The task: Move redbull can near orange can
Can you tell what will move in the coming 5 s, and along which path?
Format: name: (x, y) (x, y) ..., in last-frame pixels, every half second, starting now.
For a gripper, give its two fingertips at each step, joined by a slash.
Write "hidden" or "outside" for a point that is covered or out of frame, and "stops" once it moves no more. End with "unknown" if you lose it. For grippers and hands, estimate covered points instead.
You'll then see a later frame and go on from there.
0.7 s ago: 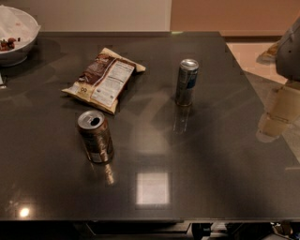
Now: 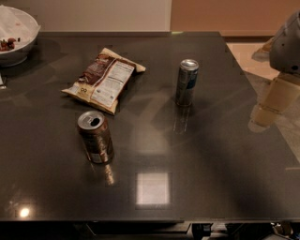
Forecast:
silver and blue Red Bull can: (187, 83) (187, 83) (187, 83) (187, 83) (187, 83) (187, 83) (187, 83) (185, 84) (182, 84) (177, 85) (165, 91)
robot gripper with yellow fingers: (255, 127)/(254, 57) (238, 111)/(242, 51) (220, 95)/(231, 45) (206, 91)/(220, 47) (194, 89)/(209, 47) (189, 88)/(205, 48) (186, 89)/(200, 51) (181, 82)/(190, 61) (178, 79)/(184, 64) (173, 79)/(178, 63) (162, 88)/(165, 69)

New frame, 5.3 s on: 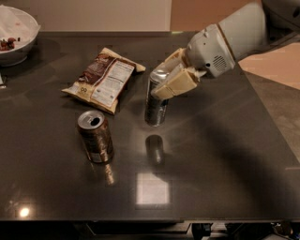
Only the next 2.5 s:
silver and blue Red Bull can: (157, 97) (147, 106) (136, 115) (130, 123) (126, 128) (125, 130)
robot gripper with yellow fingers: (154, 95)/(156, 74) (143, 105)/(143, 82) (133, 114)/(131, 90) (125, 123)/(122, 98) (121, 128)/(118, 103) (119, 130)/(116, 105)

